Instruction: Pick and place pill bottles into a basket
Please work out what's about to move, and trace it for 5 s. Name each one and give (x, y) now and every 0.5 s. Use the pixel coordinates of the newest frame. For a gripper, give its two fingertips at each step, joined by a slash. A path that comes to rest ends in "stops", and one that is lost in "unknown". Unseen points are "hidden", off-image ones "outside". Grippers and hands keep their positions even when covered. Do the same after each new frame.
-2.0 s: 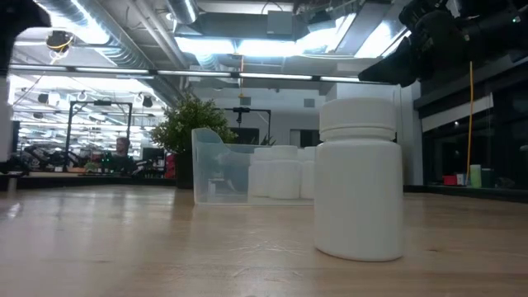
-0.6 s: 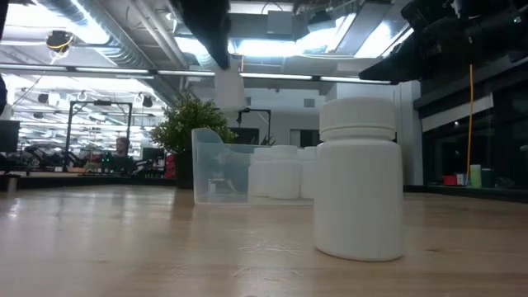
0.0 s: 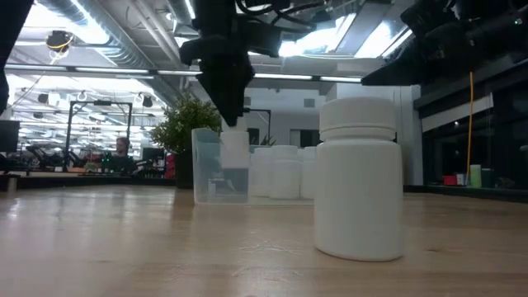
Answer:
white pill bottle: (234, 143) (235, 153) (237, 153) (238, 158) (240, 162) (241, 170) stops
robot's left gripper: (238, 124)/(233, 125) (238, 134)/(234, 135) (240, 136)/(236, 137) (241, 137)/(237, 138) (243, 143)/(239, 146) (243, 143)/(239, 146) (245, 142)/(240, 146) (245, 139)/(241, 145) (251, 132)/(246, 138) (256, 120)/(246, 126) (254, 126)/(242, 131)
robot's right gripper: (363, 86)/(363, 86) (367, 96)/(367, 96) (368, 98)/(368, 98) (368, 98)/(368, 98) (368, 97)/(368, 97) (368, 97)/(368, 97) (368, 97)/(368, 97) (368, 97)/(368, 97) (368, 97)/(367, 97) (370, 103)/(370, 103) (371, 105)/(371, 105)

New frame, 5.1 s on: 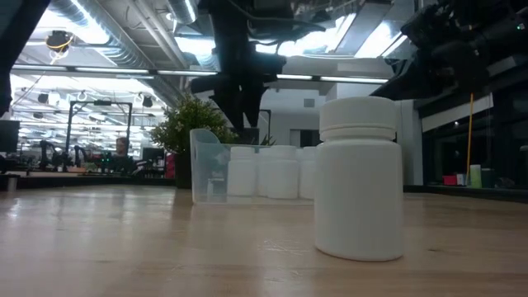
robot's left gripper: (253, 127)/(241, 132) (268, 125)/(259, 130) (282, 119)/(270, 125) (279, 119)/(262, 128) (274, 131)/(254, 138) (266, 148)/(242, 154) (271, 156)/(246, 162) (273, 157)/(247, 163) (272, 159)/(247, 164) stops

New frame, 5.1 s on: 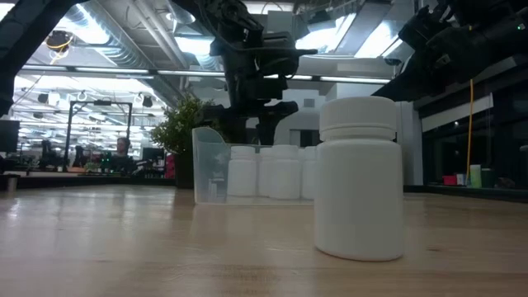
white pill bottle: hidden (256, 172) (254, 160) (247, 131) (235, 95) (228, 75) (220, 91) (214, 129) (215, 143) (215, 149) (215, 155)
robot's left gripper: (268, 160)/(250, 163) (264, 160)/(250, 163) (257, 151)/(244, 153) (253, 113)/(242, 115) (246, 68)/(235, 71) (225, 56)/(210, 54) (217, 81)/(202, 79) (220, 112)/(207, 112) (217, 125)/(204, 126) (218, 130)/(205, 131) (217, 140)/(203, 143)
robot's right gripper: (372, 105)/(371, 105) (372, 105)/(371, 105) (372, 105)/(371, 105) (371, 103)/(371, 104) (370, 101)/(370, 101) (364, 86)/(364, 86) stops

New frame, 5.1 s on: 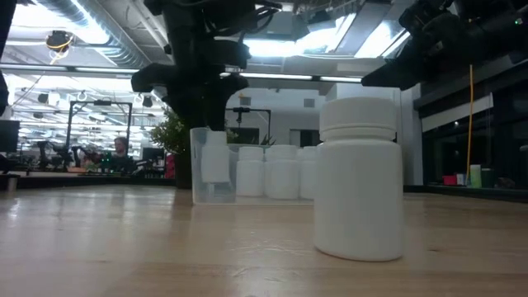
white pill bottle: (215, 157) (216, 157) (217, 162) (218, 171) stops
robot's left gripper: (218, 140)/(205, 142) (219, 140)/(203, 142) (227, 137)/(212, 140) (227, 137)/(211, 140) (228, 112)/(214, 117) (208, 60)/(208, 60) (207, 69)/(207, 69) (196, 73)/(196, 73) (192, 76)/(192, 76) (188, 72)/(188, 72) (188, 72)/(188, 72)
robot's right gripper: (364, 86)/(364, 86) (364, 86)/(364, 87) (364, 86)/(364, 87) (364, 86)/(364, 87) (364, 86)/(364, 87) (366, 90)/(366, 91) (367, 90)/(367, 90) (371, 88)/(371, 88) (413, 63)/(413, 63) outside outside

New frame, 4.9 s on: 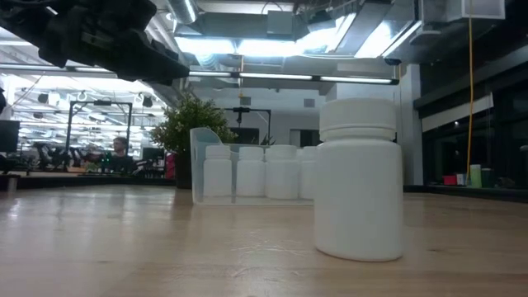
robot's left gripper: (188, 72)/(188, 72) (188, 72)/(188, 72) (188, 72)/(188, 72) (188, 72)/(188, 72) (188, 72)/(188, 72) (188, 72)/(188, 72) (188, 72)/(188, 72) (188, 74)/(188, 74) (188, 74)/(187, 74) (191, 83)/(191, 82) (192, 83)/(192, 83)

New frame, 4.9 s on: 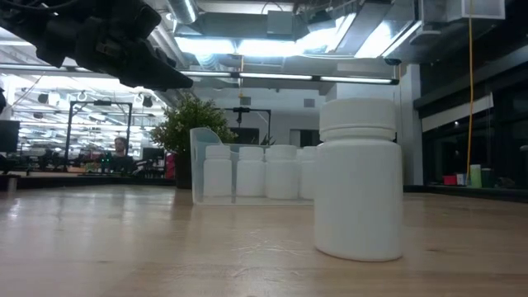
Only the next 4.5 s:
white pill bottle: hidden (485, 50) (398, 68) (327, 72) (287, 94) (262, 105) (256, 108) (256, 126) (255, 144) (255, 158)
robot's right gripper: outside outside/(515, 47) (422, 56)/(405, 67) (345, 66)/(334, 73) (297, 85)/(287, 88) (273, 93)/(263, 95) (270, 100)/(261, 100) (266, 125)/(257, 125) (265, 145)/(256, 144) (268, 150)/(255, 148)

